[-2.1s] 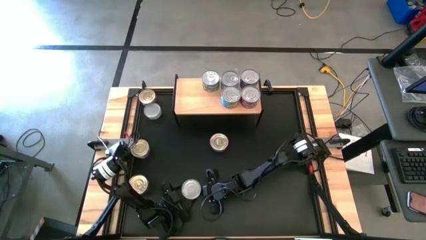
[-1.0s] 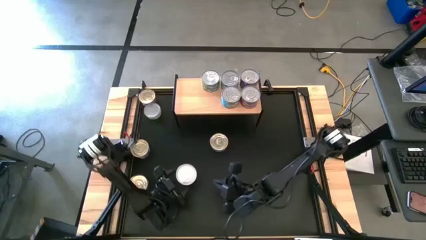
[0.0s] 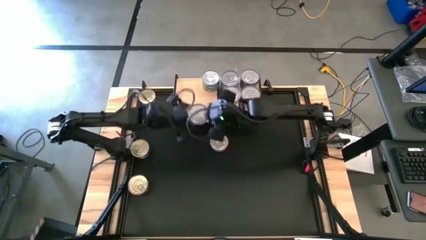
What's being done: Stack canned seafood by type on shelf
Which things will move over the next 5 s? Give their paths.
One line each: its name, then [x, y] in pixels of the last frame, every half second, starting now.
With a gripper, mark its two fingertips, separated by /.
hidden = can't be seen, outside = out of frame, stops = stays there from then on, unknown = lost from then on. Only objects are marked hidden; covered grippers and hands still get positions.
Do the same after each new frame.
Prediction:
short silver can: [198, 115] [205, 102] [210, 100] stops
left gripper: [198, 108]/[196, 125] [206, 95]/[202, 112] [211, 93]/[207, 109] [211, 93]/[206, 111] [204, 95]/[199, 115] [184, 119]/[181, 139] [169, 121]/[167, 141] [165, 108]/[159, 127] [160, 105]/[152, 121] [166, 122]/[161, 137] [175, 143]/[176, 158]
right gripper: [207, 112]/[208, 125] [202, 98]/[204, 110] [204, 95]/[206, 108] [204, 95]/[206, 108] [204, 95]/[206, 108] [204, 95]/[206, 108] [205, 91]/[207, 99] [229, 108]/[231, 115] [254, 143]/[255, 147] [256, 155]/[257, 158] [253, 159]/[254, 162]

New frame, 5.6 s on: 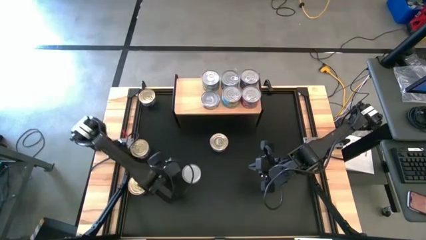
short silver can: [192, 174] [197, 175] [202, 177] stops
left gripper: [185, 167]/[193, 183] [190, 170]/[199, 186] [194, 172]/[204, 189] [185, 166]/[193, 185] [175, 163]/[176, 173] [174, 163]/[173, 167] [178, 165]/[178, 172] [183, 172]/[182, 183] [188, 179]/[187, 194] [190, 178]/[190, 197] [196, 173]/[196, 192]
right gripper: [249, 165]/[250, 168] [243, 170]/[243, 173] [237, 175]/[237, 179] [226, 175]/[226, 179] [219, 168]/[219, 172] [220, 169]/[220, 173] [221, 174]/[221, 181] [220, 178]/[220, 188] [219, 181]/[219, 195] [220, 185]/[219, 201] [217, 182]/[216, 198]

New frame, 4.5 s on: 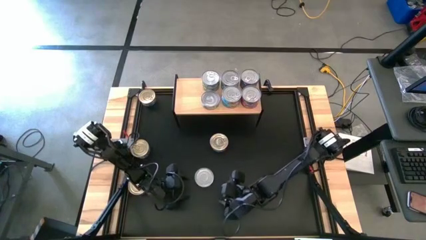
left gripper: [190, 178]/[190, 197] [196, 173]/[196, 192] [203, 167]/[202, 187] [206, 167]/[203, 186] [209, 166]/[205, 184] [208, 166]/[204, 185] [207, 167]/[203, 186] [207, 167]/[203, 187] [205, 168]/[202, 186] [202, 169]/[200, 185] [201, 167]/[200, 183]
right gripper: [220, 185]/[219, 201] [217, 182]/[216, 198] [212, 174]/[212, 190] [213, 172]/[212, 189] [214, 170]/[212, 187] [212, 169]/[211, 186] [211, 169]/[210, 187] [210, 168]/[209, 186] [208, 166]/[208, 185] [211, 165]/[211, 184] [213, 164]/[213, 182]

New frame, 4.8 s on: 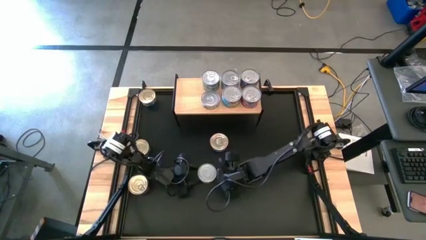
short silver can: [207, 173] [206, 173] [208, 168] [209, 168] [210, 167] [209, 171] [210, 171] [211, 172] [212, 171] [213, 169] [210, 156]
left gripper: [201, 168]/[200, 183] [200, 166]/[200, 184] [200, 164]/[199, 182] [200, 161]/[199, 179] [205, 160]/[203, 178] [208, 163]/[206, 181] [211, 163]/[208, 181] [212, 163]/[209, 181] [214, 163]/[210, 181] [214, 161]/[211, 179] [212, 147]/[208, 166]
right gripper: [216, 164]/[216, 182] [209, 163]/[210, 181] [209, 159]/[210, 178] [208, 158]/[210, 177] [208, 158]/[210, 177] [208, 160]/[210, 179] [210, 161]/[212, 179] [211, 162]/[212, 181] [211, 163]/[212, 181] [212, 161]/[213, 179] [224, 153]/[225, 170]

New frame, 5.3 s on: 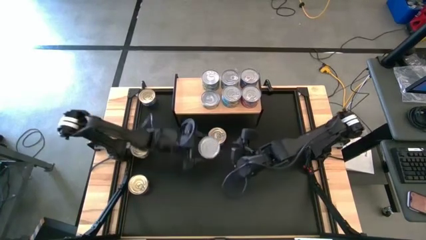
short silver can: [209, 148] [208, 106] [210, 97] [210, 95] [208, 95] [207, 95] [207, 97] [198, 99] [199, 99] [203, 99] [205, 99]
left gripper: [210, 139]/[207, 158] [211, 99]/[204, 116] [214, 91]/[207, 106] [214, 90]/[207, 105] [212, 89]/[205, 105] [211, 89]/[204, 105] [211, 91]/[203, 106] [204, 92]/[195, 107] [204, 93]/[196, 109] [208, 93]/[200, 109] [210, 93]/[202, 109]
right gripper: [232, 148]/[233, 165] [224, 112]/[224, 128] [212, 92]/[214, 109] [208, 88]/[209, 105] [205, 89]/[207, 105] [203, 90]/[205, 106] [203, 91]/[205, 107] [205, 92]/[207, 108] [204, 93]/[206, 109] stops

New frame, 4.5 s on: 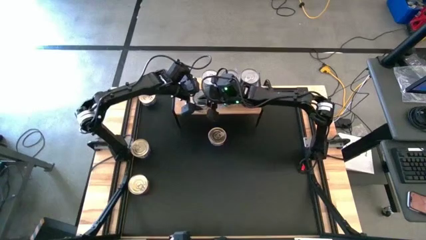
short silver can: [203, 99] [205, 99] [208, 97] [211, 96] stops
gold pull-tab can: [217, 137] [217, 137] [217, 137] [217, 137] [217, 137] [217, 137] [217, 137] [217, 137] [215, 146] [212, 155] [210, 163]
left gripper: [208, 93]/[200, 109] [210, 93]/[202, 109] [198, 95]/[194, 112] [189, 104]/[188, 122] [188, 144]/[185, 162] [188, 162]/[184, 180] [190, 165]/[185, 183] [192, 168]/[185, 185] [195, 163]/[190, 181] [199, 158]/[194, 177] [203, 154]/[200, 173]
right gripper: [200, 94]/[202, 109] [201, 94]/[203, 109] [204, 93]/[205, 108] [206, 94]/[207, 108] [205, 101]/[205, 114] [207, 114]/[206, 128] [212, 131]/[209, 147] [216, 148]/[212, 166] [216, 150]/[214, 167] [216, 151]/[217, 169] [215, 153]/[217, 170]

